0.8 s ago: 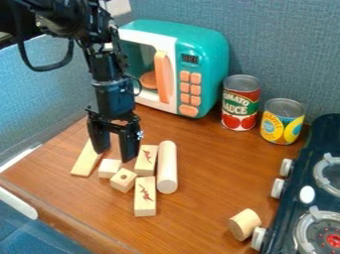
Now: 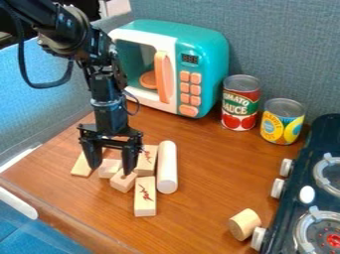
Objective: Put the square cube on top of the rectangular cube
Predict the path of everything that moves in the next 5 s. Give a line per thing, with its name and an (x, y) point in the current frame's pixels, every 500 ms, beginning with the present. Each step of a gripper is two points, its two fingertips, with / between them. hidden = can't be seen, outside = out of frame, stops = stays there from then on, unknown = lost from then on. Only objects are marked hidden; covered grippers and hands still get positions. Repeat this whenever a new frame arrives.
plain square wooden cube: (109, 169) (111, 166) (113, 163) (112, 162) (109, 161) (122, 166) (135, 170) (130, 178) (125, 182) (136, 178) (143, 191)
wooden block with a hole: (123, 180) (120, 182) (116, 184) (115, 185) stops
black robot gripper: (96, 168)/(127, 174) (97, 169)/(128, 173) (98, 171)/(128, 171) (99, 170)/(126, 170) (99, 169)/(121, 169) (112, 170)/(131, 176) (125, 170)/(142, 183) (119, 177)/(136, 193) (114, 181)/(131, 197) (126, 178)/(142, 193) (134, 190)/(149, 206)

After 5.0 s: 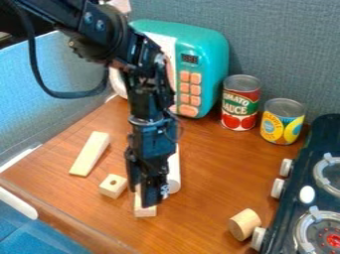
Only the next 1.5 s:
black robot gripper: (134, 190)/(149, 206) (127, 188)/(143, 203) (127, 188)/(145, 206) (122, 186)/(143, 205)

